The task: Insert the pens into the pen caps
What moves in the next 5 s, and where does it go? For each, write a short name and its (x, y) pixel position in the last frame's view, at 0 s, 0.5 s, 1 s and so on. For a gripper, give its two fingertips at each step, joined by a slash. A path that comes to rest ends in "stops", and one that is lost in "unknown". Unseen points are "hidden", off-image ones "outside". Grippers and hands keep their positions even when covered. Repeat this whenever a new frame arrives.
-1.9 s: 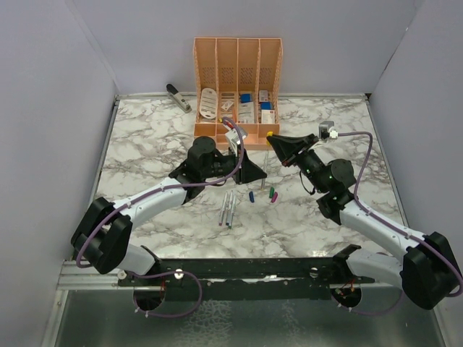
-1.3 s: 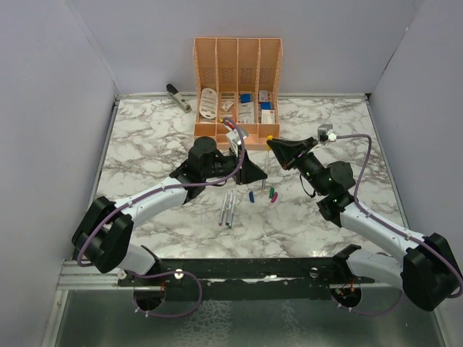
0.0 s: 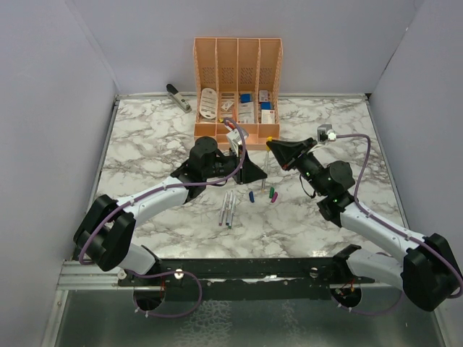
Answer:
yellow pen cap: (269, 141) (268, 142) (266, 144) (263, 140) (256, 138) (252, 137) (234, 137) hidden hidden hidden hidden
white pen with yellow tip: (265, 170) (265, 168) (264, 165) (259, 160) (254, 158) (251, 155) (236, 155) (219, 166) (209, 174) (208, 171) (208, 171)
robot's left gripper: (266, 174)/(267, 175) (266, 172)/(267, 173) (265, 166)/(266, 167) (257, 159)/(258, 159) (254, 158)/(255, 158) (251, 155)/(252, 156) (236, 157)/(237, 158) (217, 171)/(219, 171) (210, 176)/(212, 176) (207, 171)/(211, 171) (207, 166)/(212, 166)
robot's right gripper: (269, 141)/(270, 141) (267, 145)/(268, 145) (265, 145)/(266, 145) (262, 142)/(263, 142) (253, 141)/(254, 141) (251, 140)/(252, 139) (244, 141)/(252, 138) (257, 134)/(266, 131) (257, 146)/(267, 144) stops

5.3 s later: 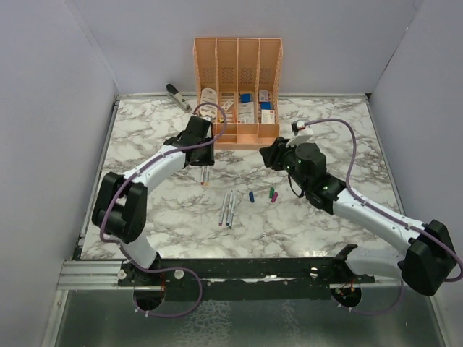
robot's left gripper: (208, 162)/(213, 162) (216, 189)/(221, 190) (216, 204)/(225, 206) (217, 206)/(227, 209) (215, 208)/(224, 210) (215, 208)/(225, 211) (216, 207)/(225, 210) (214, 209)/(219, 211) stops
robot's right gripper: (261, 149)/(270, 148) (263, 153)/(284, 157) (268, 161)/(288, 166) stops

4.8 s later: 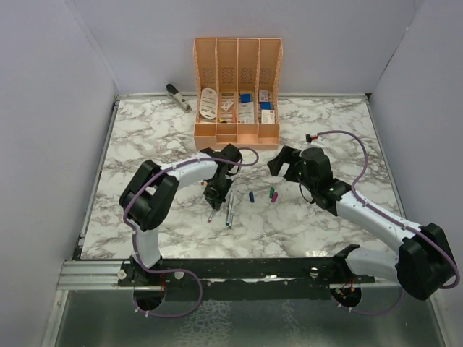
white pen with magenta tip: (216, 206) (216, 206) (217, 204) (217, 196) (213, 186) (210, 181) (209, 180) stops
robot's left gripper: (216, 209)/(218, 210) (215, 211)/(217, 211) (215, 209)/(217, 210) (216, 198)/(218, 199) (212, 185)/(214, 186) (210, 182)/(212, 183) (207, 181)/(210, 181) stops
robot's right gripper: (270, 162)/(290, 167) (272, 162)/(292, 167) (275, 173)/(291, 175) (274, 186)/(286, 186) (272, 198)/(284, 198) (270, 198)/(281, 198) (272, 198)/(282, 197) (276, 199)/(283, 199) (278, 200)/(283, 200) stops

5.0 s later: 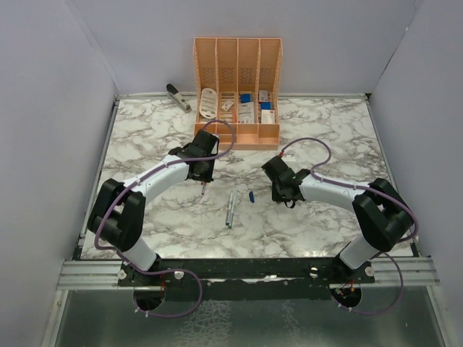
magenta pen cap: hidden hidden (279, 142) (270, 139) (265, 139) (264, 140) stops
white pen with magenta tip: (206, 178) (213, 173) (235, 174) (251, 171) stops
robot's left gripper: (206, 179)/(209, 179) (213, 175)/(215, 175) (238, 172)/(239, 173) (255, 172)/(256, 173) stops
robot's right gripper: (279, 197)/(280, 197) (290, 177)/(291, 177) (279, 143)/(280, 143) (268, 140)/(269, 139) (265, 140)/(266, 140) (263, 142)/(264, 141) stops

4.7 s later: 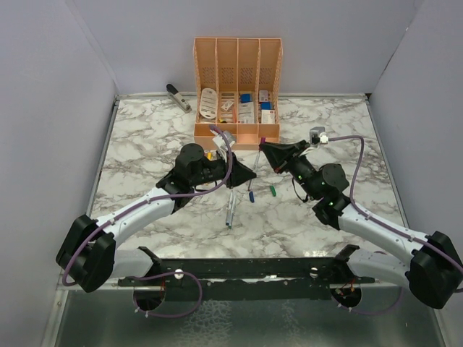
magenta pen cap: (262, 142) (261, 143) (258, 146) (253, 146) (251, 144) (249, 143) (242, 142) (234, 140) hidden hidden hidden
white pen with magenta tip: (254, 171) (253, 170) (252, 169) (249, 166) (247, 163) (245, 161) (238, 160) (227, 164) (219, 171) stops
robot's left gripper: (255, 173)/(256, 174) (254, 172)/(256, 173) (253, 172)/(254, 173) (251, 167)/(252, 168) (248, 160)/(249, 161) (245, 160)/(246, 161) (241, 155)/(243, 156) (226, 168)/(228, 168) (220, 171)/(222, 172) (215, 169)/(220, 170) (213, 165)/(220, 165)
robot's right gripper: (261, 143)/(262, 143) (260, 144)/(261, 144) (258, 147)/(259, 146) (254, 150)/(255, 149) (250, 145)/(251, 145) (248, 147)/(249, 147) (243, 152)/(248, 150) (252, 146)/(261, 143) (259, 152)/(268, 149) (260, 156)/(268, 154) (262, 159)/(269, 157)

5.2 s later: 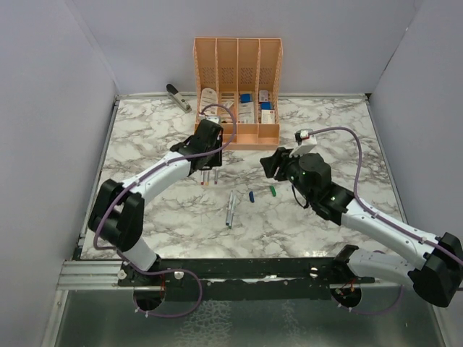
white pen with green tip: (233, 212) (233, 212) (233, 212) (233, 212) (233, 212) (235, 212) (242, 213) stops
robot's left gripper: (213, 160)/(220, 160) (220, 188)/(226, 189) (221, 197)/(228, 199) (221, 202)/(228, 204) (222, 204)/(229, 206) (225, 205)/(232, 208) (220, 210)/(225, 212) stops
robot's right gripper: (262, 159)/(274, 158) (263, 163)/(287, 165) (266, 166)/(289, 168) (266, 166)/(289, 170) (266, 167)/(288, 170) (266, 167)/(288, 170) (266, 167)/(289, 170) (265, 168)/(288, 171) (267, 168)/(290, 172) (268, 169)/(290, 172) (272, 187)/(291, 186)

